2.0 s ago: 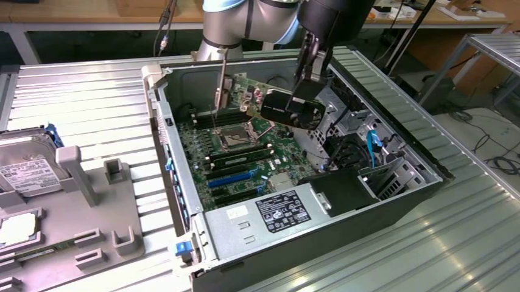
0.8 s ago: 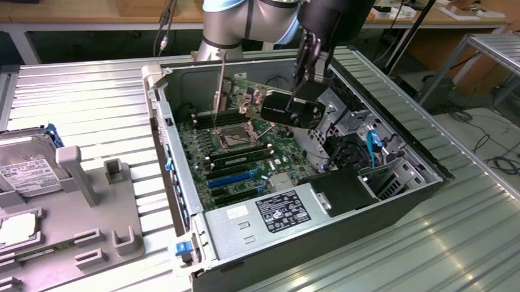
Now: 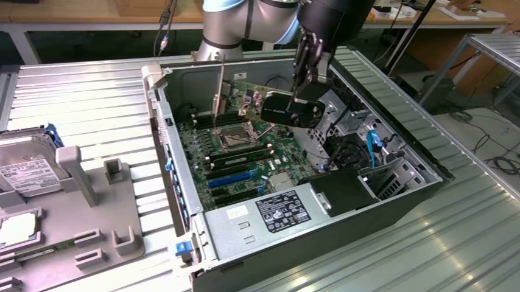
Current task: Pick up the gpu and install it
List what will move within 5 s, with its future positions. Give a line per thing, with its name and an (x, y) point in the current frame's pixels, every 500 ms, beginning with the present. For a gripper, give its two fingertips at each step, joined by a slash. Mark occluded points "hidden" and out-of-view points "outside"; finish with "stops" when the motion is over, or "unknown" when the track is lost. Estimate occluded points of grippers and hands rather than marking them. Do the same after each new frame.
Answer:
graphics card with black cooler: (267, 103) (267, 104) (267, 105) (267, 105) (267, 106) (267, 107) (267, 109) (266, 110) stops

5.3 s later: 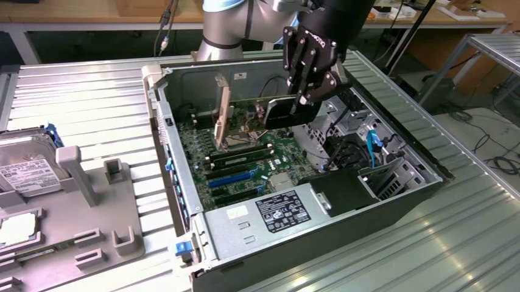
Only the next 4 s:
graphics card with black cooler: (266, 114) (266, 114) (266, 114) (266, 116) (265, 121) (262, 122) stops
gripper: (290, 102)/(296, 110) (290, 102)/(296, 110) (290, 102)/(296, 110) (290, 103)/(296, 110) (289, 108)/(294, 116) (286, 110)/(290, 118) stops

